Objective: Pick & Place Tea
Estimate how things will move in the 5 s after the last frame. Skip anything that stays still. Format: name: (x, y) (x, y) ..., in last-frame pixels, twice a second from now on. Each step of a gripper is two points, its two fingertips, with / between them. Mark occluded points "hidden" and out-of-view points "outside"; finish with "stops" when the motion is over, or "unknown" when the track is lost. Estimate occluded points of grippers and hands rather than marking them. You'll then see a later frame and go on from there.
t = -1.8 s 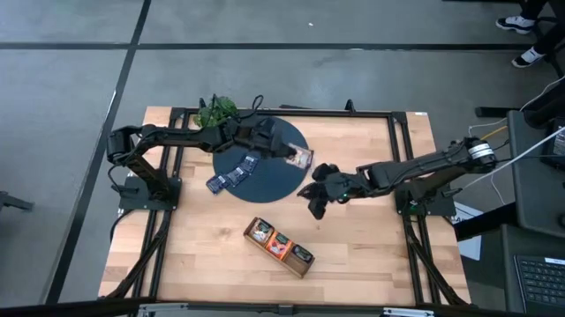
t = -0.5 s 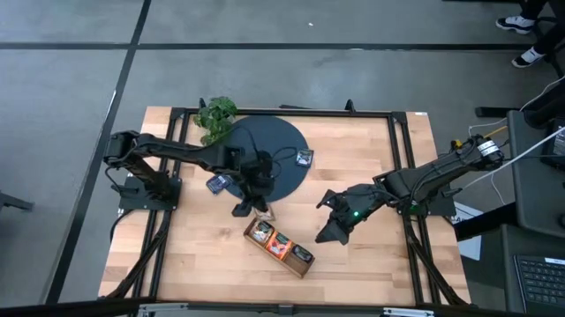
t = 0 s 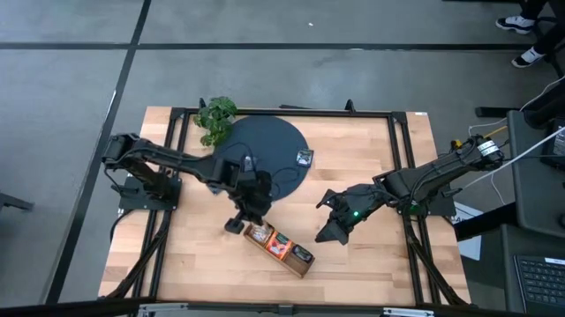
robot's left gripper: (261, 224)/(261, 224) (261, 229)/(261, 229) (262, 230)/(262, 230) (263, 228)/(262, 229) (264, 226)/(259, 232) (272, 214)/(269, 223) (292, 209)/(291, 216) (298, 189)/(297, 196) (299, 162)/(299, 168) (300, 152)/(302, 157) (300, 152)/(301, 157)
robot's right gripper: (316, 241)/(318, 238) (317, 240)/(319, 236) (317, 239)/(318, 235) (317, 239)/(318, 235) (317, 239)/(318, 235) (321, 237)/(322, 232) (331, 226)/(334, 219) (326, 220)/(329, 215) (319, 188)/(322, 186) (323, 161)/(328, 161) (319, 156)/(324, 155)

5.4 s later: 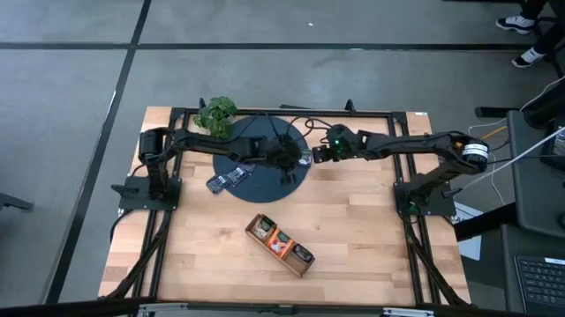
dark tea packet with green picture: (304, 158) (304, 158) (304, 158) (304, 158) (305, 166) (305, 166) (304, 166) (305, 166) (316, 170) (311, 180) (305, 200)
robot's left gripper: (299, 163)/(299, 163) (300, 165)/(300, 165) (300, 163)/(300, 163) (296, 169)/(296, 169) (297, 176)/(297, 176) (297, 177)/(297, 177) (296, 175)/(296, 175) (294, 181)/(294, 181) (299, 183)/(299, 183) (280, 176)/(281, 176) (268, 179)/(268, 180)
robot's right gripper: (317, 154)/(321, 154) (315, 158)/(316, 157) (317, 159)/(317, 159) (316, 160)/(317, 160) (308, 163)/(317, 164) (307, 163)/(312, 164) (311, 164)/(311, 164) (311, 161)/(311, 161) (323, 166)/(323, 166) (317, 176)/(317, 176) (314, 197)/(314, 197)

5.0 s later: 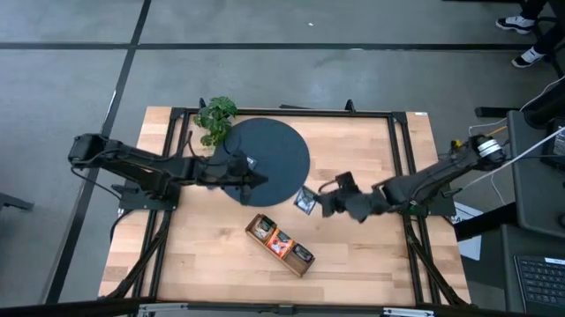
dark tea packet with green picture: (305, 200) (298, 221) (299, 249) (303, 251) (303, 254) (302, 258) stops
robot's left gripper: (268, 179)/(268, 180) (266, 189)/(266, 189) (261, 200)/(261, 200) (256, 196)/(256, 196) (255, 194)/(255, 195) (255, 193)/(255, 193) (249, 195)/(249, 195) (225, 182)/(225, 182) (227, 190)/(227, 190) (230, 189)/(230, 189) (231, 184)/(231, 184)
robot's right gripper: (314, 197)/(314, 197) (304, 221)/(304, 221) (306, 250)/(306, 250) (310, 247)/(310, 247) (311, 252)/(311, 251) (311, 257)/(314, 254) (311, 253)/(315, 249) (303, 237)/(306, 233) (307, 249)/(309, 244) (278, 193)/(281, 191) (288, 182)/(288, 182)

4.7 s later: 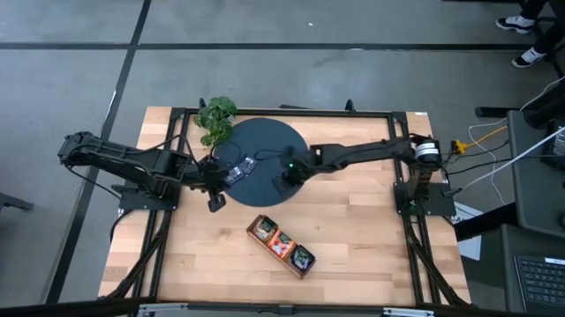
round dark mat: (261, 162) (262, 162) (264, 163) (290, 168) (304, 176) (298, 174) stops
navy tea packet: hidden hidden hidden (244, 189) (257, 196) (251, 193) stops
navy tea packet: (233, 174) (234, 175) (236, 176) (264, 183) (277, 191) (271, 189) (271, 189) (271, 189) (271, 189) hidden hidden
navy tea packet: (247, 166) (248, 166) (250, 166) (277, 172) (291, 181) (285, 180) (285, 180) hidden hidden hidden hidden
robot's left gripper: (231, 188)/(231, 188) (231, 183)/(231, 183) (231, 183)/(231, 183) (231, 183)/(231, 183) (231, 183)/(231, 183) (231, 192)/(231, 192) (238, 189)/(240, 195) (235, 196)/(239, 200) (234, 196)/(239, 199) (238, 186)/(243, 190) (240, 189)/(242, 191)
robot's right gripper: (281, 186)/(282, 185) (289, 178)/(289, 178) (299, 178)/(299, 178) (329, 181)/(329, 181) (335, 189)/(335, 189) (301, 184)/(302, 183) (281, 186)/(285, 184) (274, 188)/(278, 186) (264, 195)/(265, 195) stops

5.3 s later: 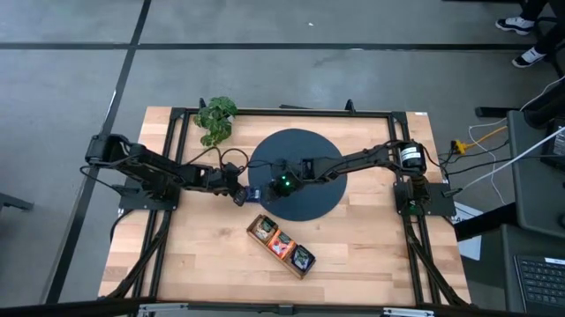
navy tea packet: (251, 194) (251, 194) (251, 194) (254, 195) (259, 194) (261, 185) (263, 175) (263, 163) (262, 149) (262, 141) (262, 139)
robot's left gripper: (241, 189)/(241, 189) (242, 189)/(242, 189) (246, 190)/(246, 190) (252, 192)/(252, 192) (254, 192)/(254, 193) (249, 184)/(249, 185) (243, 174)/(243, 174) (245, 152)/(245, 146) (248, 142)/(246, 133) (258, 134)/(254, 126) (259, 140)/(256, 132)
robot's right gripper: (266, 196)/(268, 195) (262, 199)/(265, 199) (262, 197)/(270, 196) (262, 196)/(268, 195) (265, 196)/(266, 195) (261, 190)/(262, 190) (268, 177)/(269, 176) (274, 158)/(275, 157) (266, 141)/(266, 139) stops

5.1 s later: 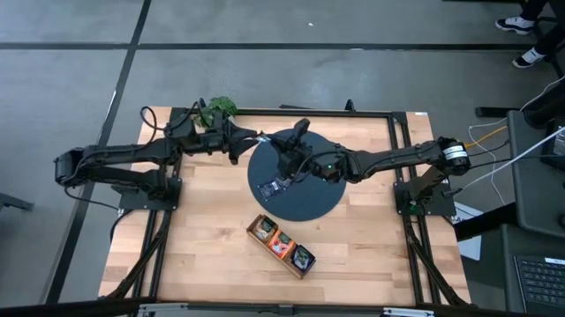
navy tea packet: (262, 138) (261, 137) (262, 137) (262, 138) (262, 141) (261, 153) (262, 167) (269, 170) (274, 171) stops
robot's left gripper: (259, 140)/(257, 133) (258, 139)/(256, 130) (258, 137)/(257, 132) (257, 134)/(257, 134) (257, 136)/(257, 136) (257, 144)/(257, 144) (258, 162)/(258, 162) (267, 165)/(267, 165) stops
robot's right gripper: (268, 137)/(268, 135) (267, 136)/(268, 134) (267, 135)/(268, 133) (265, 139)/(266, 134) (267, 147)/(269, 141) (278, 164)/(279, 160) (280, 168)/(281, 165) (279, 166)/(282, 161) (279, 166)/(282, 159) (277, 164)/(280, 158) (274, 165)/(274, 165)

